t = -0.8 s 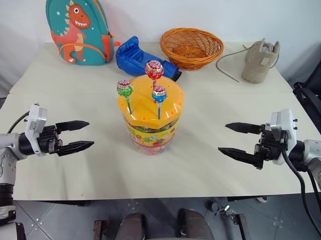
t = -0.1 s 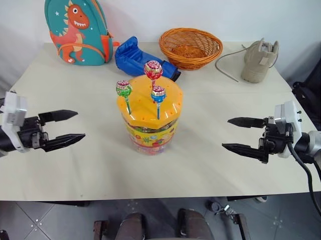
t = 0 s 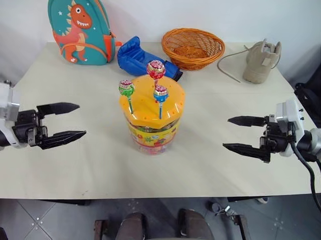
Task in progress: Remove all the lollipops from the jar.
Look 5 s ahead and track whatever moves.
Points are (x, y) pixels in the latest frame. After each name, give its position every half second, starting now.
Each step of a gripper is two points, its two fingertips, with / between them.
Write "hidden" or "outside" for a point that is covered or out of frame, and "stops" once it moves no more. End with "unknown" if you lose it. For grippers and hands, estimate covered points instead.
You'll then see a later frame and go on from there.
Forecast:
green lollipop: (127, 93) (129, 92) (130, 91) (120, 57) (98, 82) (91, 127) (93, 136) (93, 136) (90, 138) stops
blue lollipop: (160, 98) (162, 97) (162, 96) (161, 96) (161, 95) (162, 95) (161, 95) (160, 95) (157, 96) (154, 96) (156, 94)
red lollipop: (156, 76) (158, 75) (159, 74) (158, 73) (158, 72) (159, 72) (159, 72) (158, 72) (154, 72) (151, 72) (151, 72)
left gripper: (80, 106)/(86, 132) (122, 88)/(125, 125) (134, 92)/(136, 106) (132, 62)/(134, 67) (106, 86)/(108, 89) (95, 129)/(96, 130) (87, 104)/(97, 114) (88, 86)/(93, 109) (94, 92)/(92, 121) (93, 94)/(91, 126) (90, 97)/(87, 131)
right gripper: (228, 120)/(223, 145) (215, 117)/(215, 151) (218, 110)/(214, 145) (221, 103)/(218, 140) (223, 105)/(221, 141) (223, 109)/(221, 142) (224, 107)/(221, 141) (200, 105)/(197, 140) (170, 103)/(169, 140) (151, 105)/(153, 131) (146, 103)/(147, 111)

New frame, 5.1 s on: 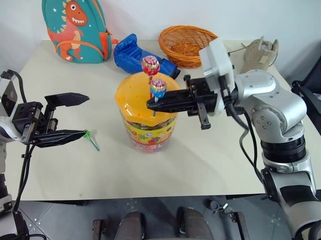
blue lollipop: (157, 94) (205, 77) (221, 126) (216, 147) (215, 152) (215, 152) (213, 152) (212, 151) (214, 152) stops
red lollipop: (150, 71) (151, 74) (151, 72) (151, 72) (149, 72) (149, 72) (145, 73) (142, 68) (191, 49) (212, 80) (221, 123)
left gripper: (90, 98)/(86, 132) (96, 109)/(91, 142) (109, 136)/(100, 172) (114, 140)/(103, 178) (89, 108)/(83, 143) (74, 100)/(72, 133) (76, 102)/(75, 135) (81, 101)/(79, 136) (103, 105)/(96, 142) (117, 105)/(110, 141) (128, 105)/(124, 139)
right gripper: (146, 103)/(147, 106) (193, 87)/(193, 90) (214, 133)/(213, 136) (220, 146)/(214, 154) (216, 101)/(207, 121) (173, 76)/(171, 104) (144, 76)/(144, 96) (137, 75)/(137, 81) (187, 55)/(187, 59) (211, 79)/(206, 86) (224, 116)/(214, 125)

